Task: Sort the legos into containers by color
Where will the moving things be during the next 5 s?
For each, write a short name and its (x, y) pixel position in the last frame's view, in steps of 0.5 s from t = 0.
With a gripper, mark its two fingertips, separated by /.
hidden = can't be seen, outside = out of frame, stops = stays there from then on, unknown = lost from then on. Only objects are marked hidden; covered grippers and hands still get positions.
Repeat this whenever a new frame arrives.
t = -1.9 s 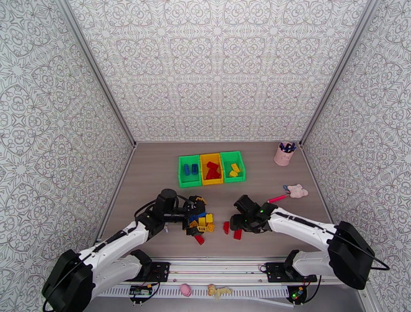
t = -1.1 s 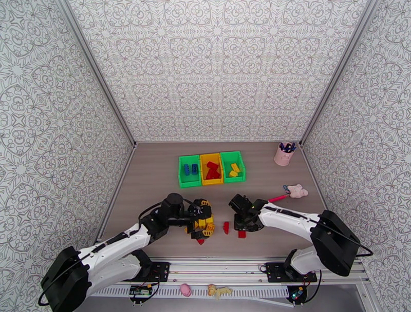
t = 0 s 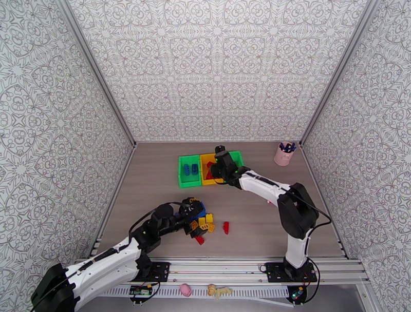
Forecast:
narrow blue lego brick: hidden hidden hidden (183, 216) (183, 216) hidden hidden hidden hidden (193, 177) (193, 177)
left gripper: (200, 202)/(209, 226) (191, 198)/(207, 220) (180, 200)/(199, 203) (175, 206)/(191, 204) (175, 214)/(191, 209) (178, 216)/(190, 212) (180, 216)/(189, 213) (184, 202)/(192, 200) (187, 176)/(195, 173) (185, 174)/(198, 171) (180, 173)/(197, 169)
right gripper: (213, 171)/(220, 173) (206, 167)/(220, 168) (210, 167)/(227, 166) (215, 182)/(229, 169) (215, 187)/(229, 173) (215, 188)/(229, 174) (215, 188)/(229, 174) (214, 186)/(229, 172) (211, 186)/(227, 171) (211, 186)/(227, 171) (212, 197)/(223, 181)

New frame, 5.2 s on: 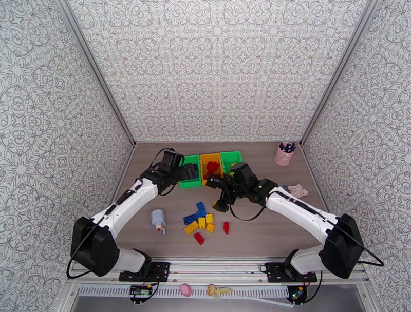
small yellow lego brick: (209, 218) (209, 218) (209, 218) (209, 218) (210, 217) (216, 203) (229, 182) (237, 167) hidden hidden (227, 162)
left gripper: (177, 173)/(195, 169) (174, 174)/(191, 169) (172, 175)/(188, 169) (172, 175)/(188, 169) (172, 175)/(188, 169) (173, 176)/(190, 173) (183, 176)/(200, 182) (198, 175)/(216, 189) (203, 177)/(220, 192) (202, 177)/(219, 192) (195, 178)/(214, 185)
right gripper: (213, 204)/(220, 187) (212, 214)/(215, 198) (212, 223)/(211, 208) (211, 222)/(209, 212) (211, 221)/(210, 212) (216, 207)/(218, 199) (226, 185)/(232, 179) (233, 169)/(241, 167) (229, 166)/(238, 165) (226, 162)/(241, 162) (231, 167)/(248, 164)

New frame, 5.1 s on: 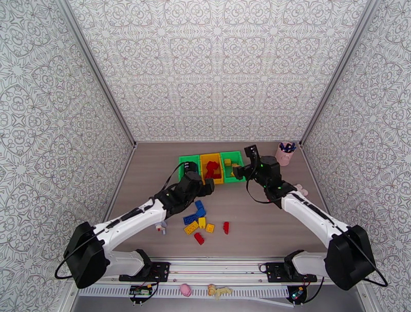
small blue lego brick: (199, 205) (199, 205) hidden hidden (198, 200) (197, 193) (196, 181) (194, 169) (193, 166) stops
left gripper: (193, 178)/(212, 182) (193, 195)/(211, 192) (194, 204)/(209, 200) (195, 206)/(206, 202) (195, 202)/(204, 199) (192, 193)/(202, 190) (187, 180)/(200, 176) (182, 167)/(197, 163) (177, 165)/(193, 160) (172, 167)/(188, 162) (168, 169)/(184, 164)
right gripper: (233, 169)/(250, 165) (232, 175)/(248, 165) (232, 178)/(247, 166) (232, 180)/(247, 167) (231, 180)/(246, 167) (228, 180)/(243, 167) (224, 182)/(239, 168) (220, 183)/(235, 168) (221, 197)/(232, 181) (223, 218)/(228, 200) (225, 237)/(225, 218)

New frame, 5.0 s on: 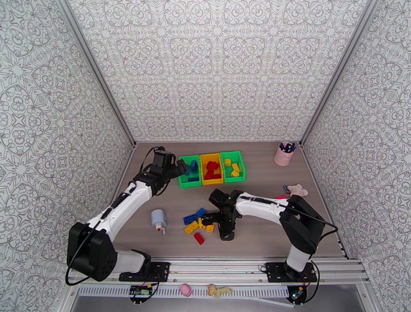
red lego brick: hidden hidden hidden hidden (218, 185) hidden hidden (212, 166) stops
left gripper: (168, 169)/(184, 164) (168, 169)/(184, 164) (168, 169)/(184, 164) (168, 173)/(185, 170) (171, 179)/(188, 181) (177, 179)/(194, 188) (183, 179)/(201, 195) (186, 180)/(202, 196) (194, 189)/(208, 202) (196, 200)/(209, 211) (197, 207)/(206, 215)
right gripper: (225, 237)/(225, 218) (225, 234)/(225, 220) (225, 231)/(225, 221) (222, 213)/(224, 203) (215, 188)/(220, 178) (208, 175)/(214, 166) (201, 163)/(209, 154) (206, 164)/(217, 152) (220, 179)/(233, 163) (227, 195)/(237, 175) (227, 203)/(233, 181)

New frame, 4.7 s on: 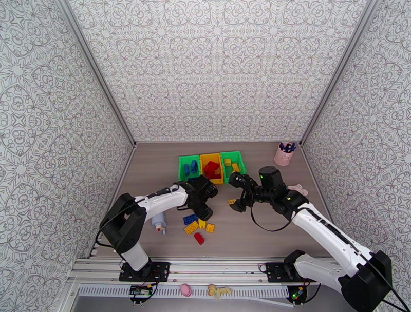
left gripper: (196, 205)/(209, 216) (198, 209)/(205, 214) (197, 207)/(204, 213) (193, 192)/(201, 195) (188, 178)/(197, 178) (183, 169)/(196, 166) (178, 168)/(195, 164) (171, 169)/(189, 167) (168, 172)/(185, 168) stops
right gripper: (227, 202)/(235, 181) (227, 204)/(232, 182) (226, 204)/(232, 181) (222, 197)/(230, 175) (219, 190)/(228, 169) (216, 184)/(227, 165) (216, 182)/(228, 164) (212, 196)/(220, 180) (211, 218)/(215, 201) (209, 234)/(211, 220) (209, 232)/(211, 223)

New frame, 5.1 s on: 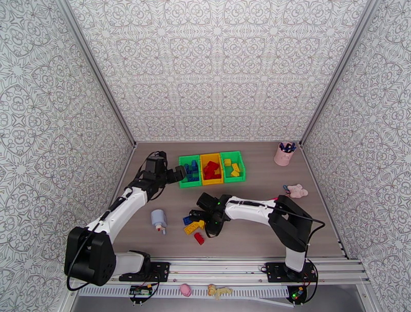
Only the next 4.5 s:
square yellow lego brick: hidden (220, 193) (230, 170) hidden hidden (228, 167) stops
large blue lego brick: (190, 220) (190, 220) (190, 220) (190, 220) (190, 220) (190, 220) (190, 220) (190, 220) (189, 219) (189, 211)
left gripper: (167, 175)/(184, 170) (182, 175)/(200, 177) (199, 179)/(213, 194) (203, 181)/(217, 199) (199, 182)/(214, 196) (190, 191)/(208, 195) (183, 207)/(203, 203) (177, 222)/(201, 213) (182, 221)/(196, 216) (182, 214)/(196, 209)
right gripper: (209, 231)/(211, 223) (218, 198)/(222, 190) (227, 172)/(235, 169) (227, 167)/(235, 166) (225, 166)/(240, 164) (225, 171)/(241, 162) (226, 179)/(241, 164) (226, 183)/(240, 167) stops

